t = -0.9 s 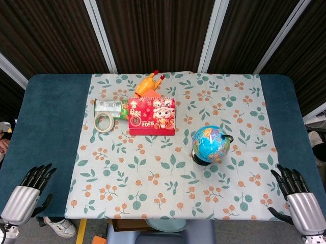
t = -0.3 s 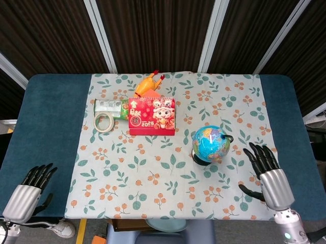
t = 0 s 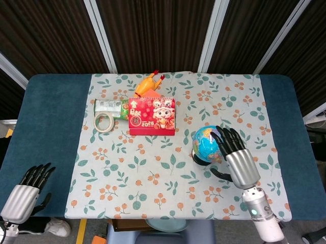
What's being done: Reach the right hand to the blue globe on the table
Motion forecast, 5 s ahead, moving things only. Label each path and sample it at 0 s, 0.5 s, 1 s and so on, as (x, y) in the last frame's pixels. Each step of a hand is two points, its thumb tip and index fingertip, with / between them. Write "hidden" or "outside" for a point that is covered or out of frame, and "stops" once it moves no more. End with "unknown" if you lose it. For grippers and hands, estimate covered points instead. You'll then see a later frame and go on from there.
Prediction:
right robot hand: (211, 169)/(211, 133) (204, 157)/(205, 120) (211, 156)/(212, 119) (222, 153)/(224, 118) (230, 153)/(231, 119) (223, 158)/(220, 122) (215, 157)/(213, 121) (223, 153)/(223, 118) (232, 149)/(232, 115) (249, 173)/(250, 137) (266, 205)/(269, 168)

